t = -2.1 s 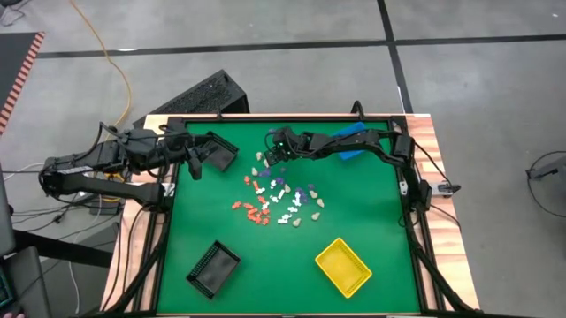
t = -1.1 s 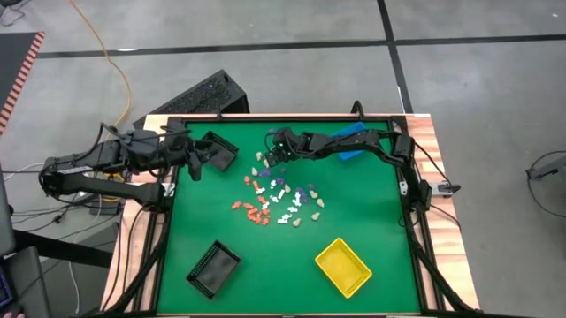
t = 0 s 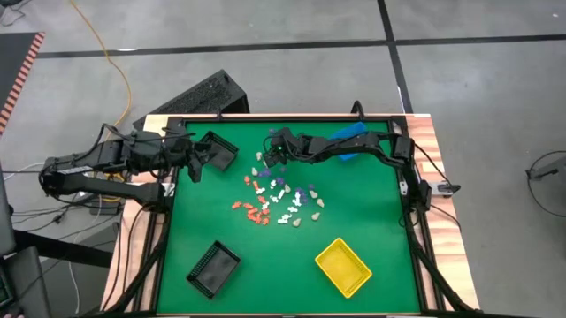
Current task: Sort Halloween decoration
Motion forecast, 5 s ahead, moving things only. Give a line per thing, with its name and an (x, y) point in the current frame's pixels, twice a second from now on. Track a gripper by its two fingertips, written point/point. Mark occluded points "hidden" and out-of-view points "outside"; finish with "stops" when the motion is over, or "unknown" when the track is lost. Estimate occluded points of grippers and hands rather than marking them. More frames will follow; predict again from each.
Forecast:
robot's left gripper: (211, 145)/(216, 151) (211, 145)/(216, 151) (211, 145)/(216, 152) (211, 145)/(216, 152) (210, 146)/(215, 153) (210, 146)/(215, 153) (210, 147)/(215, 154) (209, 145)/(214, 153) (209, 144)/(214, 152) (213, 143)/(218, 151) (231, 162)/(234, 170)
robot's right gripper: (272, 148)/(282, 143) (270, 146)/(280, 142) (269, 148)/(278, 145) (267, 154)/(276, 152) (269, 156)/(273, 155) (271, 155)/(275, 154) (329, 144)/(334, 143) (346, 147)/(354, 145) (321, 144)/(332, 139) (292, 175)/(300, 166) (319, 203)/(327, 194)

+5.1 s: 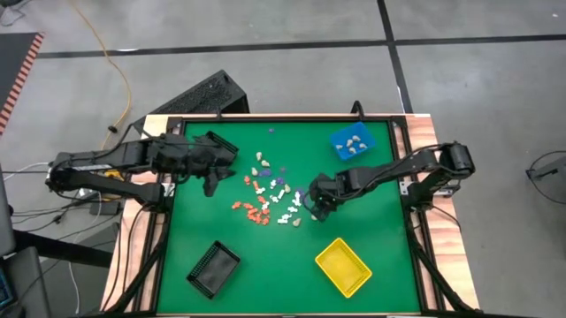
robot's left gripper: (233, 163)/(236, 171) (232, 161)/(236, 169) (232, 161)/(235, 169) (232, 161)/(235, 169) (235, 159)/(238, 166) (238, 154)/(240, 161) (234, 152)/(236, 158) (226, 149)/(229, 155) stops
robot's right gripper: (318, 206)/(326, 196) (317, 204)/(325, 195) (318, 204)/(327, 196) (322, 201)/(325, 199) (327, 189)/(330, 187) (348, 149)/(351, 148) (344, 143)/(355, 141) (314, 182)/(322, 175) (310, 194)/(318, 188) (309, 199)/(316, 193) (311, 197)/(315, 193)

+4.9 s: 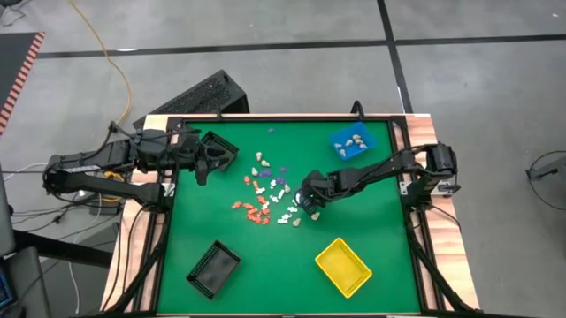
robot's left gripper: (224, 151)/(228, 157) (224, 151)/(228, 157) (224, 152)/(228, 158) (224, 151)/(228, 157) (224, 151)/(228, 157) (224, 151)/(227, 157) (221, 150)/(225, 155) (219, 149)/(223, 155) (216, 150)/(219, 156) (212, 149)/(215, 155) (211, 147)/(214, 152)
robot's right gripper: (311, 197)/(315, 194) (315, 175)/(318, 171) (342, 138)/(347, 135) (339, 139)/(346, 136) (303, 140)/(309, 135) (273, 130)/(280, 126) (266, 129)/(273, 125) (271, 130)/(279, 127) (271, 134)/(274, 133) (274, 132)/(274, 132) (260, 140)/(261, 139)

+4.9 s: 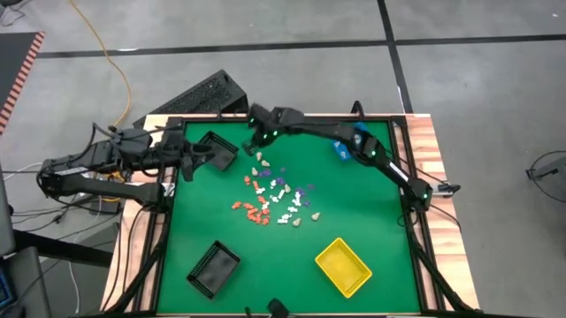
robot's left gripper: (211, 147)/(214, 152) (210, 145)/(214, 151) (210, 145)/(214, 152) (210, 145)/(214, 152) (211, 147)/(215, 154) (210, 145)/(214, 151) (209, 141)/(214, 147) (242, 140)/(242, 140) (260, 133)/(260, 133) (259, 131)/(259, 131) (263, 138)/(263, 138)
robot's right gripper: (257, 142)/(257, 142) (269, 128)/(278, 120) (269, 133)/(279, 125) (271, 137)/(278, 133) (272, 136)/(273, 135) (264, 136)/(267, 132) (268, 134)/(273, 125) (292, 101)/(292, 100) (314, 91)/(314, 91) (309, 102)/(309, 102) (307, 105)/(308, 104)

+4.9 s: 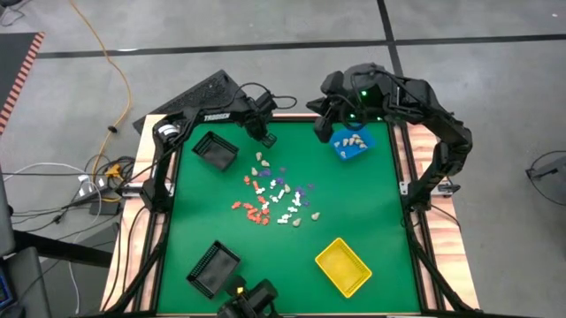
robot's left gripper: (262, 136)/(262, 136) (279, 158)/(279, 158) (273, 127)/(273, 127) (268, 134)/(268, 134) (291, 167)/(291, 167) (276, 139)/(276, 139) (285, 159)/(285, 159) (285, 141)/(285, 141) (287, 149)/(287, 149) (286, 152)/(286, 152) (283, 139)/(283, 139)
robot's right gripper: (308, 104)/(308, 104) (306, 106)/(307, 106) (307, 110)/(307, 110) (306, 113)/(306, 112) (308, 112)/(308, 112) (314, 117)/(314, 116) (312, 121)/(312, 121) (313, 119)/(314, 118) (313, 119)/(313, 118) (311, 119)/(312, 118) (310, 123)/(310, 123)

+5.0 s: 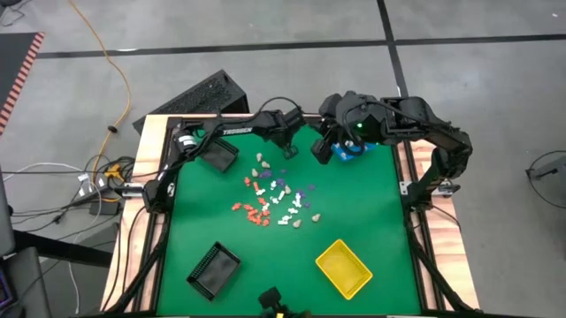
robot's left gripper: (283, 139)/(283, 139) (290, 147)/(290, 147) (297, 147)/(297, 147) (287, 146)/(287, 146) (302, 147)/(302, 147) (286, 141)/(286, 141) (282, 142)/(282, 142) (285, 148)/(285, 148) (297, 181)/(297, 181) (264, 135)/(264, 135) (167, 85)/(167, 87)
robot's right gripper: (310, 123)/(310, 123) (309, 126)/(309, 125) (306, 133)/(306, 133) (306, 136)/(306, 135) (306, 136)/(306, 135) (307, 142)/(307, 141) (309, 142)/(310, 141) (310, 140)/(311, 140) (323, 134)/(323, 133) (327, 126)/(330, 123) (292, 146)/(302, 138)

